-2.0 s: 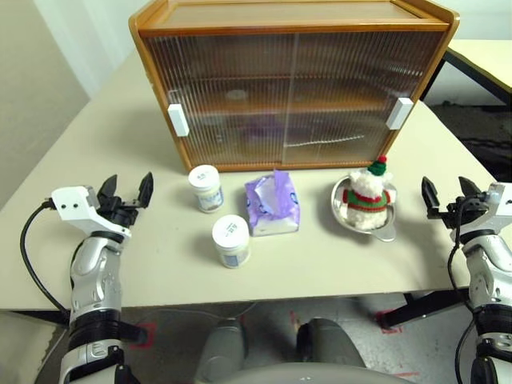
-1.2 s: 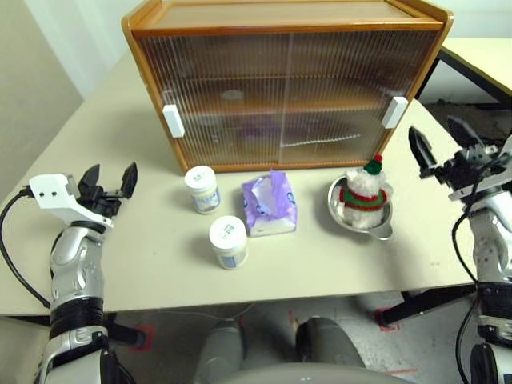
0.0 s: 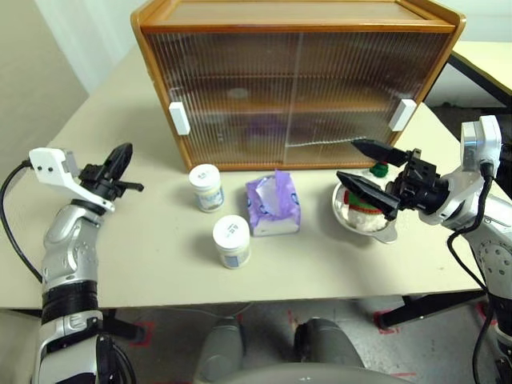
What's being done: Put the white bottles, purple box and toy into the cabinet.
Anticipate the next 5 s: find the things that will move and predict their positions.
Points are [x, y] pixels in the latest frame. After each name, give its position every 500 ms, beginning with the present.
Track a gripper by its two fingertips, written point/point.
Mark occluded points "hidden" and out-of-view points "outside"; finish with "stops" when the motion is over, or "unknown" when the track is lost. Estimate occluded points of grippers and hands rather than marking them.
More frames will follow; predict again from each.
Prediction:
ribbed glass sliding door: [230, 98] [232, 98] [231, 98] [239, 98] [256, 97] [269, 96] [268, 96] [281, 95] [298, 95] [316, 94] [317, 94]
white bottle: [207, 188] [208, 187] [207, 187] [204, 189] [201, 190] [193, 193] [191, 192] [195, 191] [192, 193] [188, 195] [187, 195]
white bottle: [232, 242] [233, 241] [232, 241] [229, 242] [227, 243] [220, 246] [219, 246] [222, 244] [219, 245] [215, 247] [214, 248]
purple tissue pack: [274, 205] [275, 205] [274, 205] [271, 205] [268, 206] [262, 207] [261, 207] [263, 207] [261, 207] [256, 208] [255, 208]
left gripper: [127, 143]/[131, 143] [142, 123]/[146, 124] [158, 111]/[162, 112] [175, 114]/[178, 116] [194, 112]/[197, 115] [230, 118]/[234, 121] [210, 116]/[214, 118] [217, 111]/[220, 114] [231, 105]/[235, 109] [249, 100]/[252, 103] [250, 98]/[253, 102]
right gripper: [336, 173]/[351, 142] [337, 172]/[352, 142] [338, 171]/[354, 142] [340, 169]/[357, 141] [343, 167]/[362, 139] [343, 167]/[362, 140] [343, 168]/[362, 141] [343, 167]/[362, 139] [344, 167]/[365, 140] stops

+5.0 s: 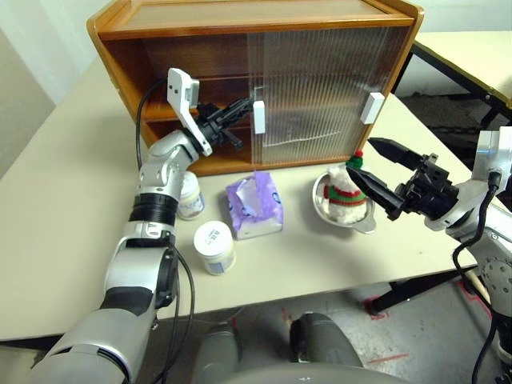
ribbed glass sliding door: [317, 94] [314, 95] [322, 95] [330, 96] [338, 96] [330, 95] [325, 95] [322, 94] [320, 94] [318, 94] [314, 93]
white bottle: [187, 195] [186, 196] [190, 194] [198, 190] [204, 188] [198, 190] [194, 191] [199, 175] [208, 153] [214, 148] [214, 146]
white bottle: [214, 248] [214, 248] [218, 246] [224, 243] [230, 241] [225, 242] [221, 244] [219, 244] [218, 245] [216, 246] [214, 247]
purple tissue pack: [255, 208] [254, 208] [259, 207] [266, 206] [271, 205] [266, 205] [262, 205] [260, 206] [259, 206] [257, 206] [254, 207]
left gripper: [250, 98]/[253, 102] [232, 72]/[235, 75] [209, 109]/[219, 116] [188, 147]/[207, 159] [176, 178]/[200, 195] [186, 181]/[210, 198] [188, 183]/[211, 200] [194, 170]/[215, 182] [202, 149]/[224, 159] [207, 144]/[230, 152] [206, 142]/[229, 149]
right gripper: [346, 167]/[368, 139] [342, 164]/[362, 137] [339, 163]/[357, 135] [336, 163]/[353, 135] [334, 162]/[350, 134] [334, 163]/[352, 134] [334, 163]/[352, 134] [334, 163]/[352, 135] [335, 165]/[353, 137] [336, 165]/[356, 137] [341, 165]/[362, 138]

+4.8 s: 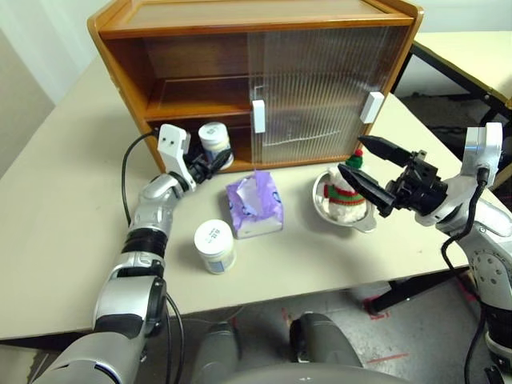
ribbed glass sliding door: [316, 94] [312, 93] [307, 93] [301, 93] [299, 93] [303, 93] [311, 94] stops
white bottle: [216, 146] [211, 144] [207, 142] [205, 142] [207, 142] [210, 142] [217, 140] [218, 140] [217, 140] [219, 139] [224, 139]
white bottle: [215, 246] [212, 247] [209, 249] [206, 251] [204, 251] [207, 249] [213, 246] stops
purple tissue pack: [255, 206] [252, 207] [249, 208] [245, 208] [243, 209] [246, 208] [252, 206] stops
left gripper: [209, 142]/[231, 150] [203, 141]/[226, 147] [197, 139]/[220, 145] [192, 138]/[222, 142] [188, 138]/[223, 141] [182, 140]/[213, 144] [184, 146]/[198, 149] [190, 150]/[195, 152] [196, 146]/[200, 147] [200, 142]/[205, 143] [205, 141]/[209, 141]
right gripper: [338, 165]/[358, 138] [345, 165]/[367, 138] [352, 165]/[375, 138] [358, 162]/[383, 137] [356, 158]/[381, 133] [353, 157]/[376, 131] stops

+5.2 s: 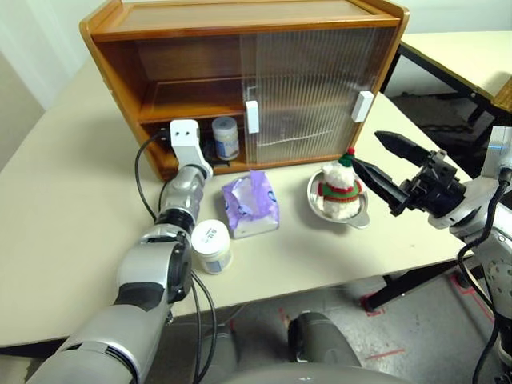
ribbed glass sliding door: [310, 94] [302, 93] [303, 94] [306, 94] [316, 95] [323, 95] stops
white bottle: [226, 138] [235, 137] [237, 137] [239, 137] [250, 136] [256, 135] stops
white bottle: [212, 246] [213, 248] [208, 249] [209, 247] [217, 244] [222, 243] [222, 242] [220, 243] [222, 239] [207, 194] [202, 164]
purple tissue pack: [251, 206] [245, 207] [246, 207] [248, 206] [256, 205] [261, 204] stops
left gripper: [206, 140]/[211, 141] [215, 142]/[220, 143] [198, 134]/[203, 134] [188, 138]/[213, 146] [195, 165]/[209, 188] [192, 195]/[196, 229] [207, 217]/[208, 259] [218, 222]/[221, 267] [222, 222]/[225, 259] [206, 185]/[215, 206] [197, 159]/[214, 170]
right gripper: [351, 158]/[374, 133] [351, 159]/[375, 133] [349, 155]/[373, 129] [345, 156]/[366, 129] [338, 153]/[358, 125] [332, 149]/[350, 121] [331, 147]/[348, 119] stops

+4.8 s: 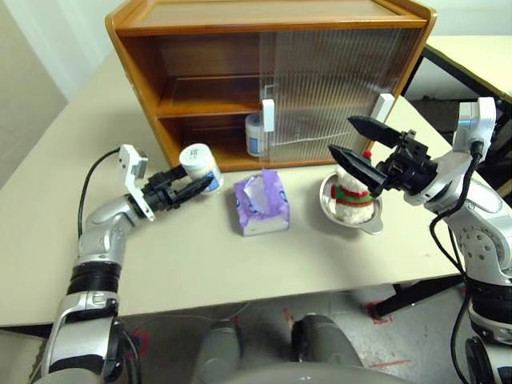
ribbed glass sliding door: [325, 94] [323, 94] [323, 94] [320, 94] [316, 94] [316, 94] [318, 94] [317, 94] [314, 94] stops
white bottle: [258, 135] [255, 135] [256, 135] [253, 135] [250, 135] [249, 135] [252, 135] [251, 136] [248, 136] stops
white bottle: [202, 169] [203, 156] [204, 145] [204, 139] [209, 138] [214, 138] [216, 138] [215, 138] [212, 138] stops
purple tissue pack: [262, 205] [261, 205] [261, 205] [258, 205] [256, 206] [256, 205] [257, 205] [256, 205] [255, 206] [252, 202] [249, 197]
left gripper: [198, 163]/[213, 178] [195, 153]/[215, 159] [194, 144]/[216, 145] [194, 139]/[218, 140] [194, 137]/[223, 139] [195, 139]/[227, 143] [203, 152]/[229, 165] [222, 170]/[233, 196] [235, 178]/[243, 205] [235, 178]/[241, 198] [232, 177]/[235, 188]

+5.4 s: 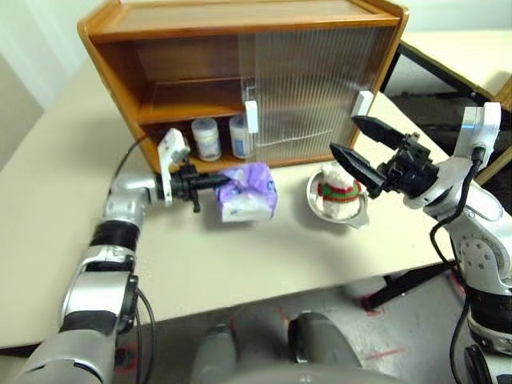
ribbed glass sliding door: [309, 94] [318, 94] stops
white bottle: [242, 137] [251, 136] stops
white bottle: [206, 139] [216, 137] stops
purple tissue pack: [246, 194] [216, 127] [217, 96] [212, 78] [202, 62] [202, 72] [206, 78] [212, 79] [212, 79] [209, 78] [204, 75]
left gripper: [229, 176]/[230, 180] [193, 120]/[195, 124] [191, 97]/[194, 100] [185, 83]/[188, 84] [174, 68]/[178, 69] [174, 69]/[195, 68] [176, 66]/[213, 64] [199, 76]/[224, 75] [232, 94]/[238, 95] [212, 94]/[218, 94] [206, 89]/[212, 89]
right gripper: [330, 144]/[352, 117] [320, 143]/[340, 116] [316, 146]/[336, 120] [316, 147]/[336, 122] [317, 148]/[337, 123] [318, 148]/[338, 123] stops

